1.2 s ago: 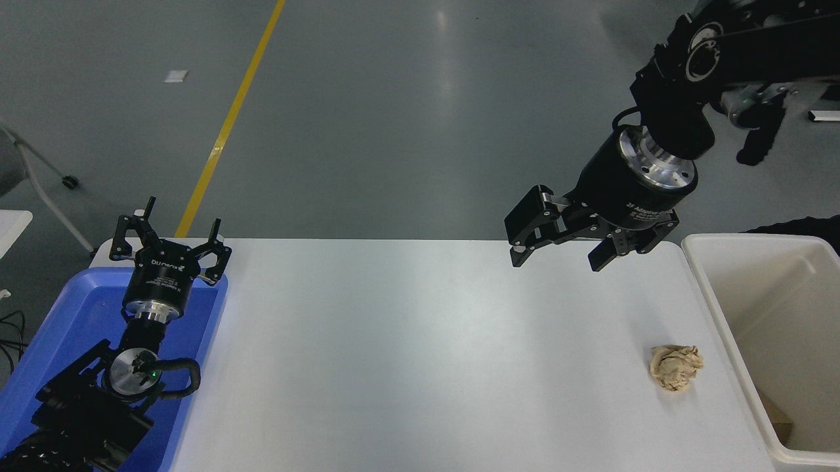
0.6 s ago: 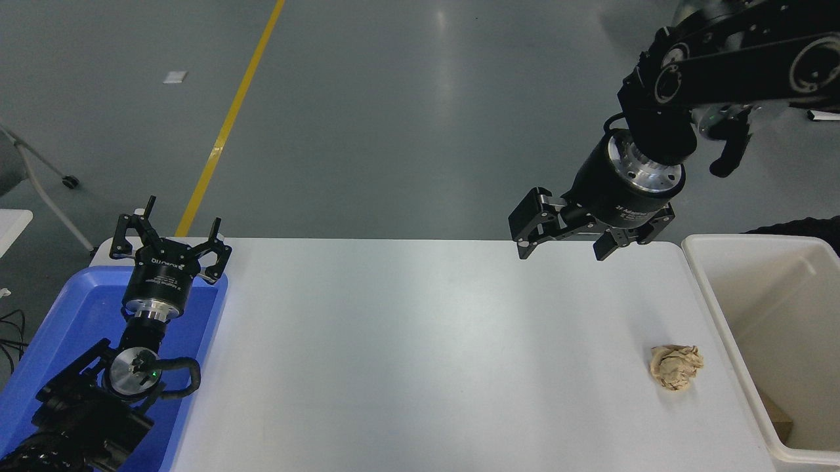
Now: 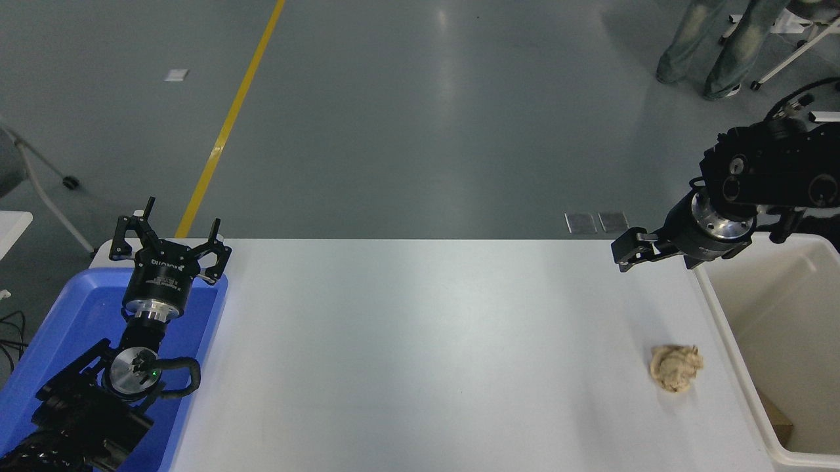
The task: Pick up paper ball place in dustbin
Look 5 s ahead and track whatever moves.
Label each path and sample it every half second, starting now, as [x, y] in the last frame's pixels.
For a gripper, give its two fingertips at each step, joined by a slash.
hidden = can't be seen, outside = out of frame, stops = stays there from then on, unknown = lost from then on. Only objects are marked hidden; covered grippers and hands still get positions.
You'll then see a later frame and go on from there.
crumpled brown paper ball: [676, 367] [676, 367] [673, 366] [680, 345] [707, 273] [747, 201] [786, 180] hidden [814, 346] [805, 348] hidden
robot's right gripper: [627, 265]/[688, 264] [658, 329]/[715, 333] [665, 355]/[702, 361] [675, 358]/[675, 358] [713, 254]/[713, 254] [748, 189]/[748, 189] [811, 173]/[811, 173] outside outside [784, 337]/outside [787, 300]/outside

